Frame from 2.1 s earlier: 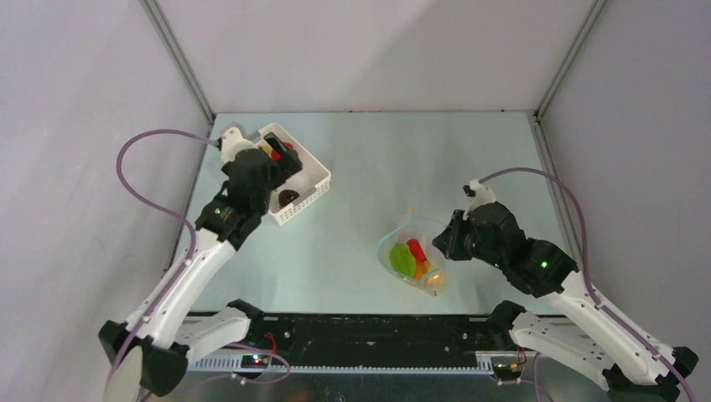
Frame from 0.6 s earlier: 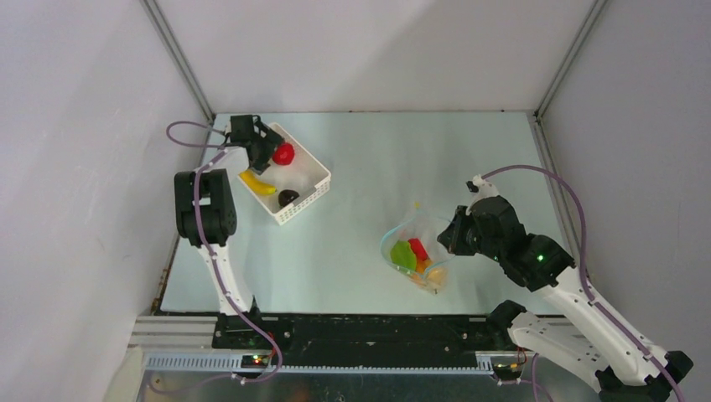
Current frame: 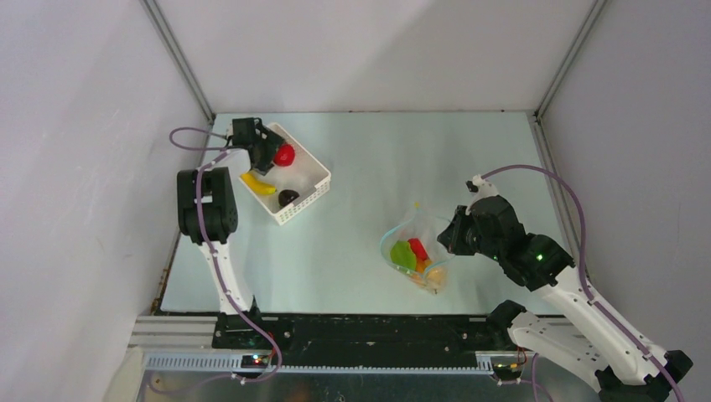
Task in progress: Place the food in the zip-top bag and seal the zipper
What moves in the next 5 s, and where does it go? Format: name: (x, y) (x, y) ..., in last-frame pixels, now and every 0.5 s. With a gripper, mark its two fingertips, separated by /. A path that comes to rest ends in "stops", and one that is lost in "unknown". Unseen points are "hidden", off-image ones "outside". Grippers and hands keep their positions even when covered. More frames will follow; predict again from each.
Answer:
red toy pomegranate: (283, 155) (282, 159) (282, 159) (274, 153) (278, 159) (342, 188) (408, 229) (411, 250) (413, 265) (409, 261) (405, 258)
green toy vegetable: (402, 257) (402, 255) (402, 255) (402, 255) (402, 256) (401, 257) (401, 257) (402, 251) (405, 245) (407, 243) (410, 241)
robot's left gripper: (273, 164)/(285, 143) (275, 167)/(286, 147) (276, 166)/(286, 148) (268, 159)/(278, 141) (263, 159)/(276, 141) (337, 186)/(353, 181) (401, 217)/(422, 223) (403, 221)/(432, 230) (343, 182)/(374, 179) (290, 185)/(319, 172) (258, 183)/(288, 171)

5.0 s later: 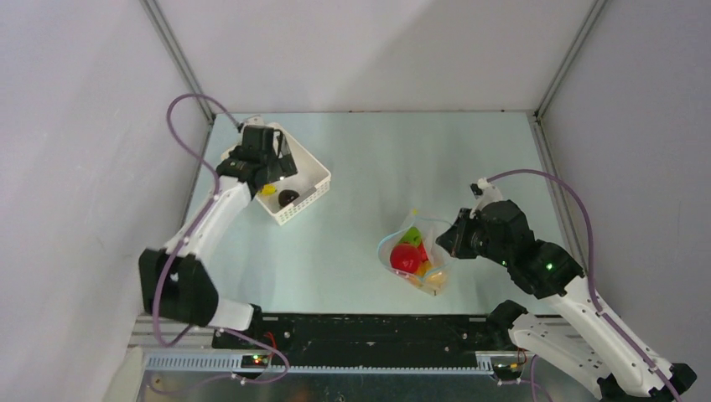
red toy pomegranate: (404, 258) (403, 255) (401, 251) (404, 248) (405, 246) stops
yellow toy starfruit: hidden (256, 158) (256, 159) (259, 159) hidden hidden hidden (270, 139) (301, 125) (387, 189) (433, 221)
robot's left gripper: (257, 178)/(287, 168) (240, 146)/(269, 146) (244, 153)/(270, 160) (248, 150)/(271, 160) (250, 154)/(265, 162) (254, 157)/(264, 163) (253, 148)/(265, 154) (266, 134)/(278, 139) (290, 121)/(304, 125) (385, 187)/(394, 195) (430, 224)/(440, 233)
robot's right gripper: (438, 239)/(438, 239) (443, 238)/(443, 238) (443, 235)/(443, 235) (444, 229)/(444, 229) (447, 227)/(447, 227) (447, 226)/(447, 226) (447, 226)/(447, 226) (446, 226)/(446, 226) (443, 226)/(443, 226) stops

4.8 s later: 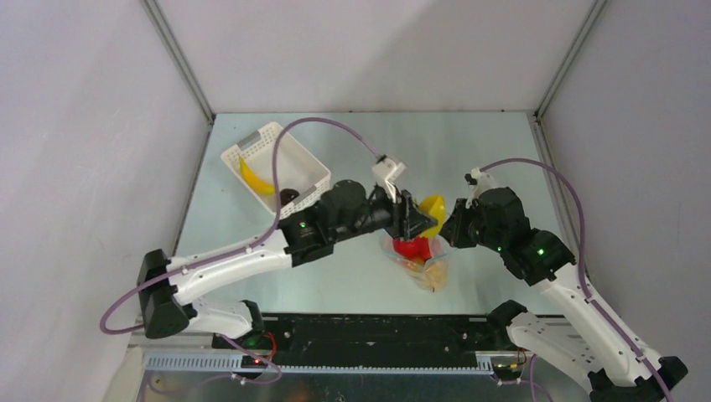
yellow toy starfruit: (431, 217) (438, 231) (413, 259) (412, 263) (413, 265) stops
orange toy food: (416, 265) (416, 265) (418, 269) (418, 272) (419, 277) (421, 279) stops
tan toy potato: (437, 273) (438, 274) (439, 274) (440, 278) (442, 281) stops
robot's left gripper: (426, 212)/(436, 221) (432, 228)/(442, 237) (425, 232)/(447, 249) (415, 224)/(440, 245) (324, 183)/(357, 180) (263, 177)/(292, 163) (265, 181)/(294, 173) (275, 185)/(302, 177) (284, 189)/(307, 181) (292, 188)/(302, 184) (293, 187)/(298, 186)

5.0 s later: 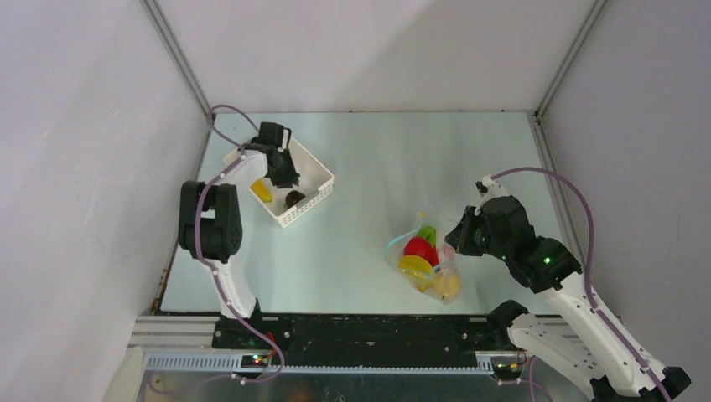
dark purple toy fruit: (294, 199) (294, 199) (295, 199) (295, 199) (294, 196) (288, 183) (347, 184) (418, 219) (430, 247) (414, 254) (413, 253)
robot's left gripper: (293, 186)/(297, 184) (282, 182)/(298, 176) (287, 197)/(307, 190) (295, 204)/(312, 199) (294, 204)/(311, 198) (281, 182)/(299, 174) (335, 167)/(355, 167) (426, 215)/(444, 225) (432, 229)/(457, 242) (427, 226)/(458, 242) (362, 186)/(397, 190)

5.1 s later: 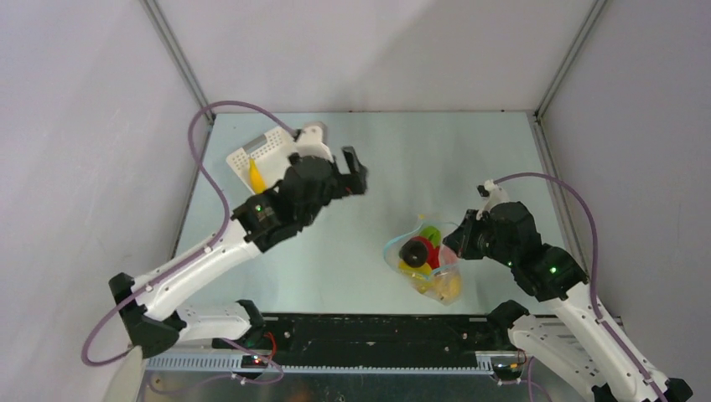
yellow toy banana: (259, 183) (259, 183) (259, 183) (259, 183) (260, 183) (261, 182) (262, 182) (262, 175) (282, 162) (316, 154) (381, 183)
robot's left gripper: (330, 172)/(364, 169) (237, 163)/(269, 157) (238, 153)/(267, 152) (245, 163)/(267, 165) (251, 161)/(268, 161) (257, 165)/(263, 165) (258, 165)/(262, 165) (256, 154)/(260, 154) (261, 128)/(265, 128) (285, 109)/(290, 108) (378, 134)/(383, 134)
robot's right gripper: (445, 239)/(445, 239) (449, 237)/(449, 237) (449, 230)/(449, 230) (451, 226)/(451, 226) (452, 225)/(452, 225) (455, 222)/(455, 222) (455, 222)/(455, 222) (456, 221)/(456, 221) (457, 220)/(457, 220) (454, 222)/(454, 222) (447, 230)/(447, 230)

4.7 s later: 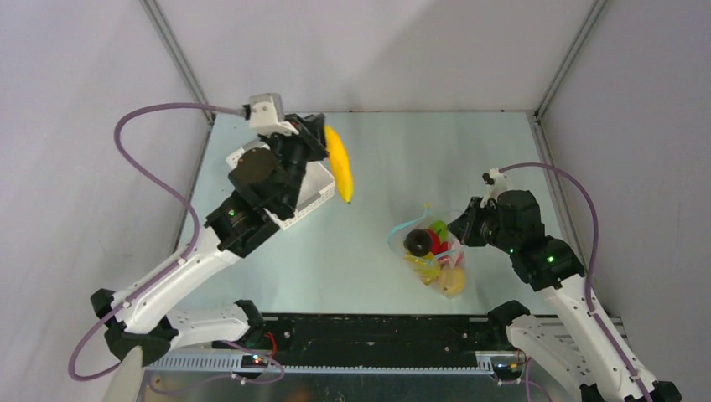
red toy pomegranate: (429, 243) (430, 246) (431, 247) (431, 247) (431, 248) (431, 249) (426, 250) (419, 253) (410, 257) (398, 265) (395, 271)
yellow toy starfruit: (422, 264) (421, 267) (423, 270) (426, 273) (429, 275) (430, 275) (426, 276) (423, 279) (419, 282) (426, 283) (429, 281)
dark purple toy fruit: (418, 242) (418, 246) (418, 250) hidden hidden (418, 255) (414, 258) (410, 267) (404, 275) (411, 282) (417, 285)
yellow toy banana: (340, 162) (404, 194) (435, 217) (439, 231) (441, 242) (446, 252) (443, 254) (433, 253) (423, 252) (417, 252) (416, 254)
clear zip-top bag: (430, 250) (431, 251) (433, 253) (433, 253) (433, 253) (434, 253) (431, 255) (425, 257) (417, 259) (412, 261) (414, 265)
green toy vegetable: (438, 231) (438, 233) hidden hidden hidden hidden (426, 234) (410, 235) (391, 236) (379, 247) hidden
red toy pepper: (447, 253) (445, 253) (445, 254) (447, 255) hidden (441, 254) (437, 257) (429, 261) (420, 265) stops
tan toy potato: (452, 280) (454, 281) (456, 282) (457, 283) (459, 283) (460, 282) (456, 280) (449, 275) (440, 267) (434, 253) (432, 250)
robot's left gripper: (317, 115)/(322, 114) (401, 153)/(406, 153) (415, 173)/(421, 173) (422, 191)/(427, 191) (422, 200)/(432, 199) (415, 205)/(457, 209) (390, 179)/(428, 182) (349, 209)/(379, 212) (376, 232)/(399, 248) (362, 238)/(378, 265) (395, 237)/(400, 264)
robot's right gripper: (449, 226)/(449, 226) (447, 230)/(447, 230) (447, 231)/(447, 231) (446, 232)/(446, 232) (446, 231)/(446, 231) (446, 230)/(446, 230) (446, 230)/(446, 230) (442, 232)/(442, 232) (420, 233)/(420, 233) (411, 237)/(411, 237) (407, 240)/(407, 240)

